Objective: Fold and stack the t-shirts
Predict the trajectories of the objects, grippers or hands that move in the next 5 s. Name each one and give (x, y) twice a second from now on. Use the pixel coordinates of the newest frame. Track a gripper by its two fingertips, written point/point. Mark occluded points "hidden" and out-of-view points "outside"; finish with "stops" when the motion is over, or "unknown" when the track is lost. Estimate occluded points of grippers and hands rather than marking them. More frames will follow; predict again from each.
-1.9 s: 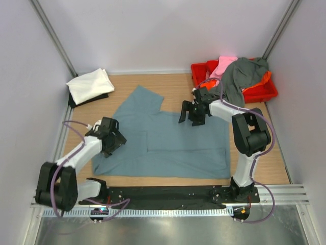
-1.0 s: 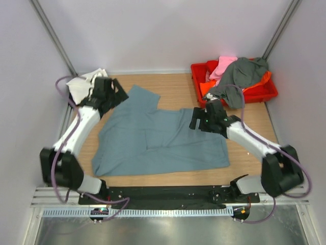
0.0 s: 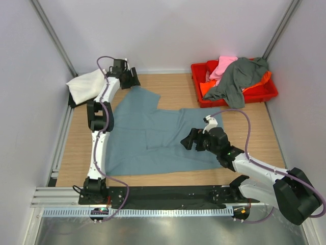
blue-grey t-shirt: (157, 139) (157, 139) (157, 137) (159, 139) (162, 142) (163, 144) (165, 146) (165, 146) (164, 145) (162, 139) (163, 143)
robot's left gripper: (132, 87)/(140, 85) (139, 88)/(139, 88) (129, 73)/(129, 73) (127, 95)/(127, 95) (115, 103)/(115, 103) (112, 121)/(112, 121) (111, 131)/(111, 131) (108, 134)/(109, 134) (111, 120)/(111, 120) (113, 105)/(113, 105) (106, 124)/(107, 124)
robot's right gripper: (181, 141)/(194, 140) (182, 141)/(194, 140) (204, 106)/(220, 113) (211, 114)/(224, 119) (213, 110)/(225, 115) (211, 109)/(222, 114) (211, 109)/(220, 113) (213, 110)/(214, 110) (218, 101)/(218, 101) (223, 104)/(223, 104) (229, 111)/(229, 111)

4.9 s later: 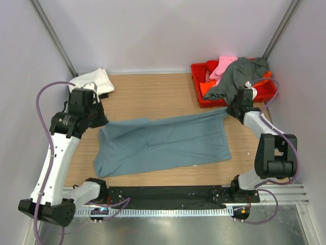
blue-grey t-shirt: (163, 143) (163, 145) (163, 146) (163, 146) (163, 146) (155, 141) (151, 138) (150, 137) (150, 137) (150, 135) (157, 125)
robot's left gripper: (106, 120)/(106, 120) (104, 137)/(104, 137) (94, 150)/(109, 144) (108, 149)/(117, 143) (118, 152)/(119, 151) (124, 116)/(125, 116) (146, 94)/(160, 90) (102, 96)/(121, 90) (103, 135)/(120, 131) (102, 138)/(119, 135) (105, 136)/(121, 134)
robot's right gripper: (229, 111)/(229, 111) (228, 117)/(228, 117) (225, 124)/(238, 134) (213, 112)/(224, 119) (189, 129)/(201, 132) (171, 156)/(183, 157) (146, 136)/(162, 133) (157, 94)/(171, 94) (157, 92)/(170, 92) (159, 92)/(159, 92) (176, 84)/(176, 84)

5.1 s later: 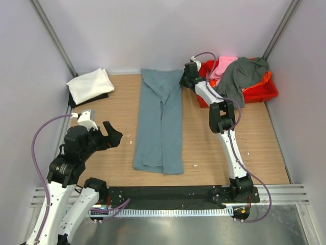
blue-grey t-shirt: (160, 121) (160, 121) (160, 121) (160, 121) (161, 122) (162, 123) (162, 123) (162, 111) (162, 108) stops
robot's left gripper: (105, 136)/(122, 133) (115, 145)/(128, 140) (124, 165)/(136, 159) (127, 168)/(137, 163) (133, 165)/(136, 164) (143, 166)/(143, 166) (146, 156)/(146, 156) (140, 129)/(141, 129) (139, 114)/(139, 114) (141, 107)/(145, 106) (125, 108)/(134, 105)
robot's right gripper: (179, 83)/(181, 83) (174, 83)/(188, 87) (178, 144)/(193, 146) (174, 164)/(186, 166) (180, 168)/(182, 169) (185, 168)/(185, 168) (184, 157)/(184, 157) (183, 122)/(183, 123) (182, 109)/(183, 109) (175, 104)/(185, 105) (181, 103)/(194, 106)

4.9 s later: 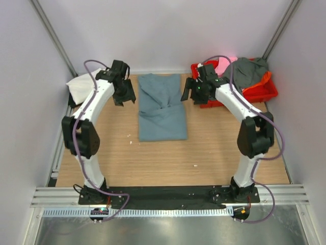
blue-grey t-shirt: (162, 108) (162, 108) (162, 108) (162, 110) (162, 123) (162, 128) (162, 125) (162, 121) stops
robot's left gripper: (125, 105)/(134, 102) (135, 143)/(145, 139) (138, 141)/(145, 138) (144, 137)/(144, 137) (145, 151)/(145, 150) (140, 151)/(140, 151) (140, 136)/(140, 136) (139, 90)/(149, 86) (132, 105)/(143, 101) (138, 112)/(148, 108) (150, 113)/(153, 111)
robot's right gripper: (181, 101)/(194, 104) (181, 138)/(194, 141) (178, 135)/(188, 138) (180, 137)/(181, 138) (188, 151)/(189, 151) (186, 145)/(187, 145) (186, 137)/(187, 138) (174, 92)/(187, 99) (181, 100)/(196, 105) (188, 134)/(202, 138) (189, 151)/(202, 155)

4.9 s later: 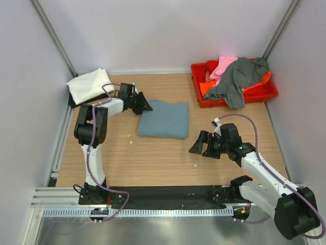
blue-grey t-shirt: (164, 119) (154, 110) (133, 93) (118, 77) (106, 65) (96, 66) (95, 69) (96, 68) (94, 76) (92, 80) (91, 83)
robot's left gripper: (148, 113)/(152, 110) (151, 106)/(151, 105) (128, 74)/(128, 74) (109, 58)/(109, 57) (100, 48)/(101, 48) (88, 49)/(88, 49) (89, 52)/(89, 52) (89, 51)/(89, 50) (82, 61)/(82, 60) (76, 68)/(77, 68) (72, 73)/(72, 73)
robot's right gripper: (189, 151)/(202, 154) (186, 157)/(195, 160) (185, 153)/(195, 156) stops

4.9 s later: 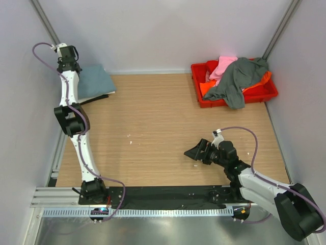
robot's left gripper: (72, 72)/(73, 72) (68, 81)/(73, 79) (62, 91)/(75, 83) (77, 82)/(92, 78) (35, 25)/(59, 20) (31, 36)/(51, 29) (36, 27)/(54, 21) (33, 29)/(51, 21) (34, 35)/(49, 24) (105, 56)/(122, 49) (140, 113)/(157, 114)
robot's right gripper: (185, 153)/(194, 156) (183, 152)/(192, 155) (183, 152)/(192, 155) (184, 152)/(193, 155) (183, 153)/(193, 156) (181, 153)/(190, 156) (181, 153)/(190, 156) (181, 153)/(190, 156) (181, 152)/(190, 155) (188, 139)/(201, 141) (205, 94)/(222, 100)

